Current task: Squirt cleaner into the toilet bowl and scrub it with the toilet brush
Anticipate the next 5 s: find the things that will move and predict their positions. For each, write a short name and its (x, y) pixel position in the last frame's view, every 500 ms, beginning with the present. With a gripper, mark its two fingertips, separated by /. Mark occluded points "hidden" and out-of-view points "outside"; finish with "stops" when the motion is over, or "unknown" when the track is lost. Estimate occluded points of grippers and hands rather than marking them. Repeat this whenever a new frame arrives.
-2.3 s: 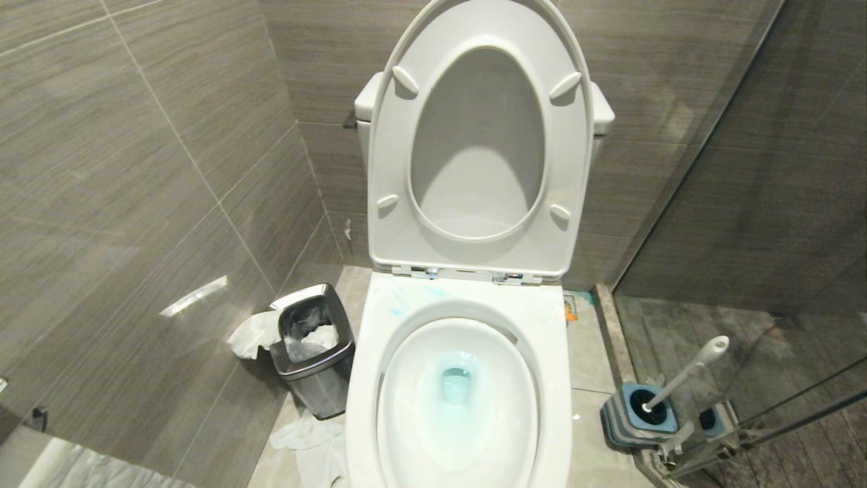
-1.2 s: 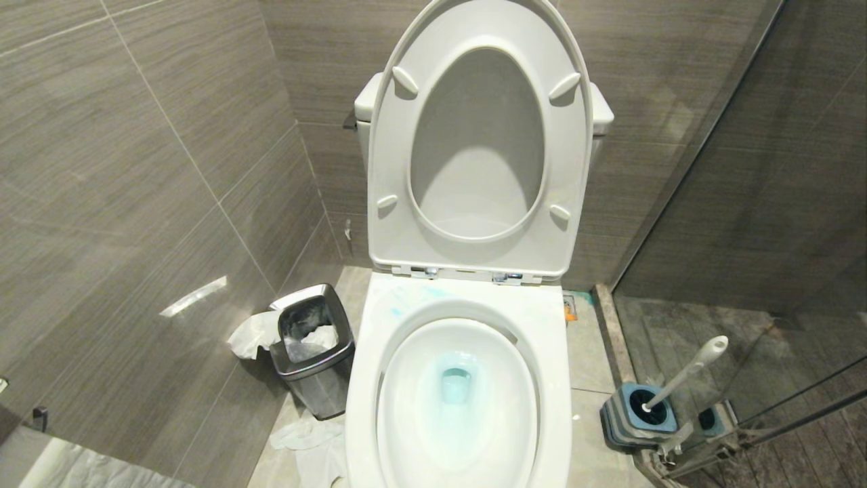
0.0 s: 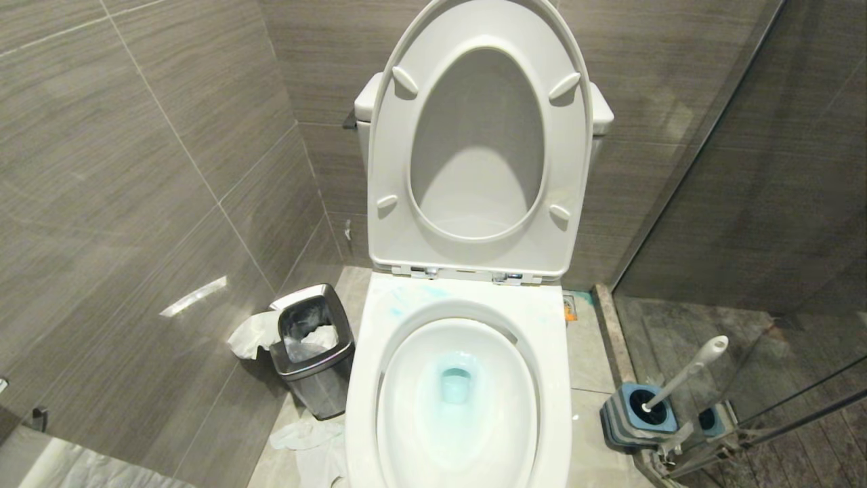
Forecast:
white toilet seat: (477, 141) (477, 141) (477, 141) (477, 141) (477, 141) (477, 141) (477, 141) (477, 141) (478, 137) (484, 117) (491, 87)
white toilet lid: (478, 134) (478, 134) (478, 134) (478, 134) (478, 134) (478, 134) (478, 134) (478, 134) (480, 130) (485, 110) (493, 82)
metal flush lever: (349, 121) (349, 121) (349, 121) (349, 121) (349, 121) (349, 121) (349, 121) (349, 121) (347, 115) (339, 92) (325, 59)
robot's left gripper: outside outside outside outside outside (63, 147)/(65, 147) (170, 85)/(172, 85) (228, 65)/(230, 65) (289, 69)/(291, 69) (290, 62)/(291, 62) (245, 18)/(246, 18)

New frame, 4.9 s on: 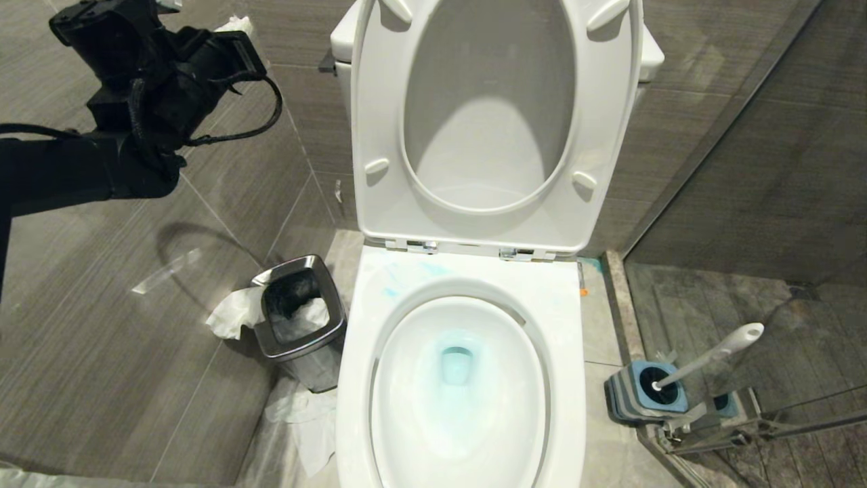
white toilet seat: (490, 89) (496, 73) (500, 62) stops
white toilet lid: (492, 84) (498, 67) (501, 57) stops
metal flush lever: (327, 62) (314, 34) (306, 16) (306, 16) (306, 16) (306, 16) hidden hidden hidden hidden hidden
robot's left gripper: (248, 23)/(250, 23) outside outside outside outside (309, 6)/(310, 5) outside (321, 30)/(323, 30) (329, 65)/(330, 65) stops

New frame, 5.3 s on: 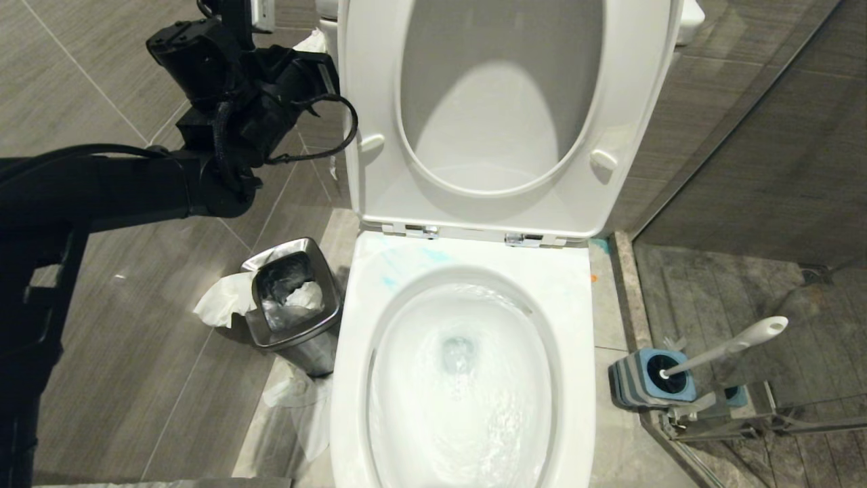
robot's left gripper: (330, 66)/(331, 66) (325, 58)/(326, 58) (298, 3)/(299, 3) outside outside outside outside outside outside outside outside

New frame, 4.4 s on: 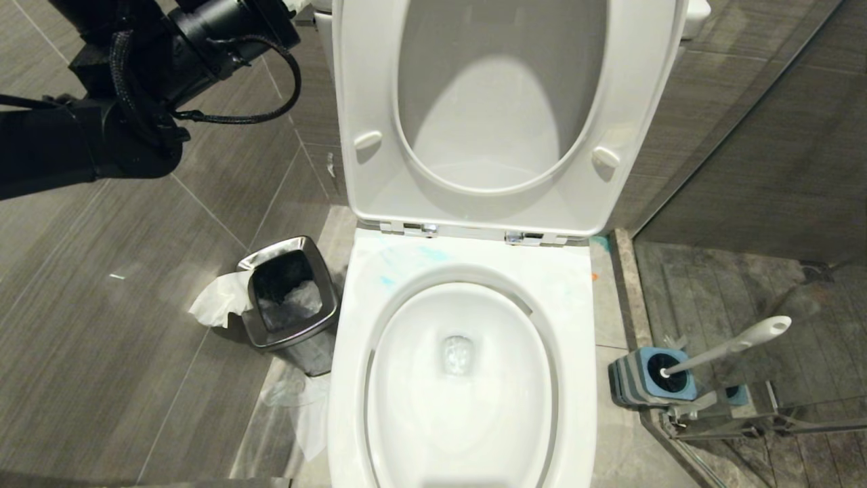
robot's left gripper: outside outside outside (360, 6)/(361, 6) (373, 12)/(374, 12) outside outside outside outside outside outside

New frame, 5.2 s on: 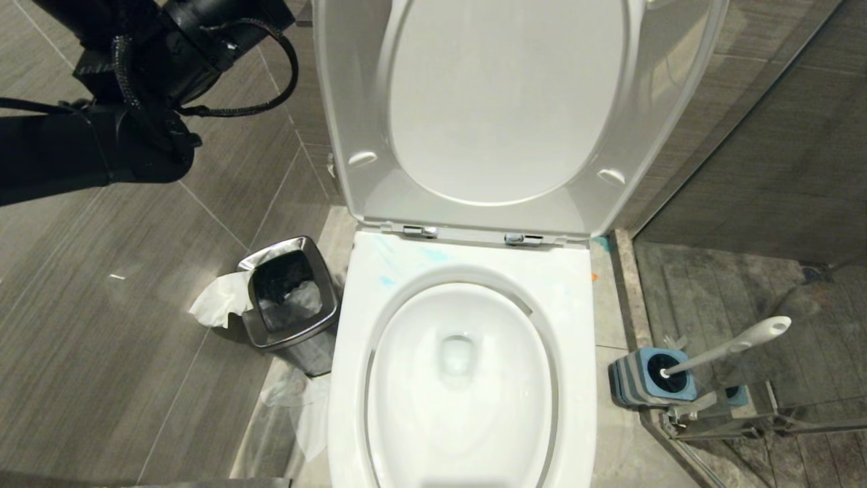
white toilet seat: (512, 72) (512, 72) (516, 72) (521, 74) (527, 90) (542, 137) (537, 236) (516, 293) (494, 299) (489, 310) (483, 321)
white toilet lid: (512, 66) (512, 66) (516, 67) (520, 68) (524, 71) (534, 79) (539, 88) (529, 126) (504, 175) (497, 197) (490, 219)
metal flush lever: (306, 16) (306, 16) (306, 16) (306, 16) hidden hidden hidden (313, 31) (328, 67) (335, 82) (341, 98)
robot's left gripper: outside outside outside outside (384, 16)/(384, 16) (373, 8)/(373, 8) (325, 4)/(325, 3) outside outside outside outside

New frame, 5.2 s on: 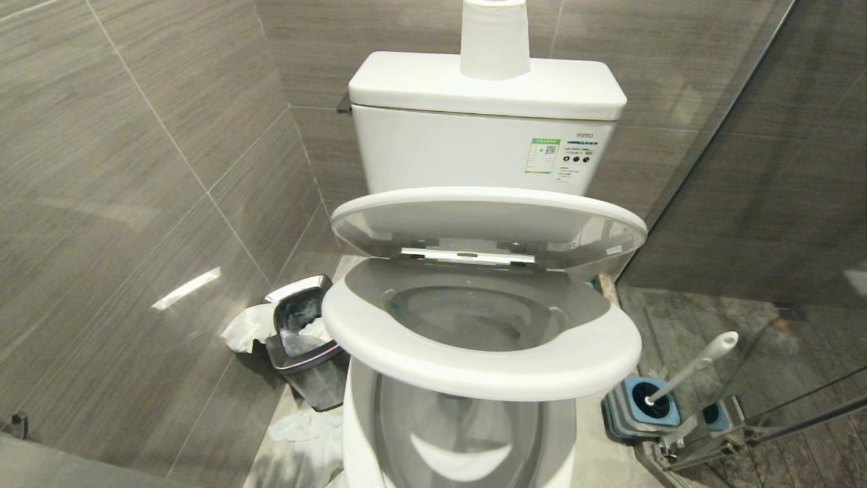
white toilet seat: (481, 325) (479, 344) (476, 363) (474, 381) (474, 381) (474, 382) (472, 383) (470, 385) (466, 392) stops
white toilet lid: (488, 228) (483, 278) (478, 328) (474, 374) (474, 375) (474, 376) (472, 377) (470, 380) (466, 386) stops
robot's left gripper: outside (377, 108)/(379, 109) (354, 373)/(355, 374) outside (337, 468)/(339, 470) (262, 461)/(263, 462) (268, 315)/(270, 315) (355, 327)/(357, 328) (401, 383)/(402, 384) (414, 399)/(415, 400) (406, 342)/(407, 342)

